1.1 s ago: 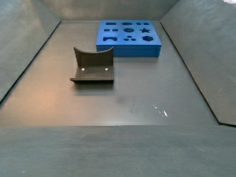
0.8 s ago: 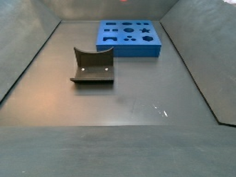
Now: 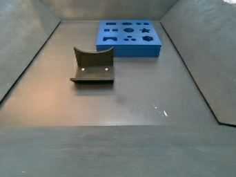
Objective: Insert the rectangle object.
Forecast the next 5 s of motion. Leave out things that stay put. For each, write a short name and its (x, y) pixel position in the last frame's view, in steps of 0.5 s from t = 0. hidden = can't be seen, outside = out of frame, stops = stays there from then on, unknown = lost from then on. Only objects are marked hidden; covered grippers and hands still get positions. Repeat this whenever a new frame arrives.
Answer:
red rectangular peg: hidden (111, 1) (113, 3) (113, 6) (112, 8) (110, 10) (110, 12) (110, 12) (111, 12) stops

